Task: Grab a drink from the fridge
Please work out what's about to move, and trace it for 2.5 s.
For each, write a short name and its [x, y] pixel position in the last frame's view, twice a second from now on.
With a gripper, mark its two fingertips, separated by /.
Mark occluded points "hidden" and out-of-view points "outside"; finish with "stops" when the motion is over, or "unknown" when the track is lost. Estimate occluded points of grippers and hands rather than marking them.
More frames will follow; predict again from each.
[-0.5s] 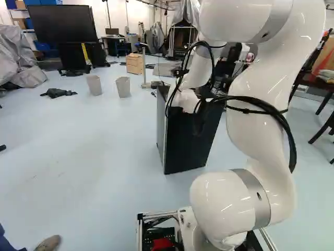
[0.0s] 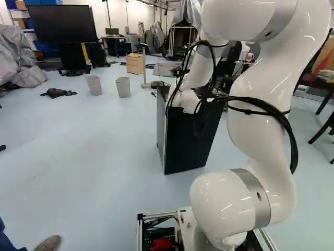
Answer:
robot's right gripper: [178, 83]/[185, 83] [178, 85]/[185, 85] [178, 90]/[186, 90] [178, 99]/[187, 99] [179, 107]/[187, 107] [179, 111]/[188, 111]

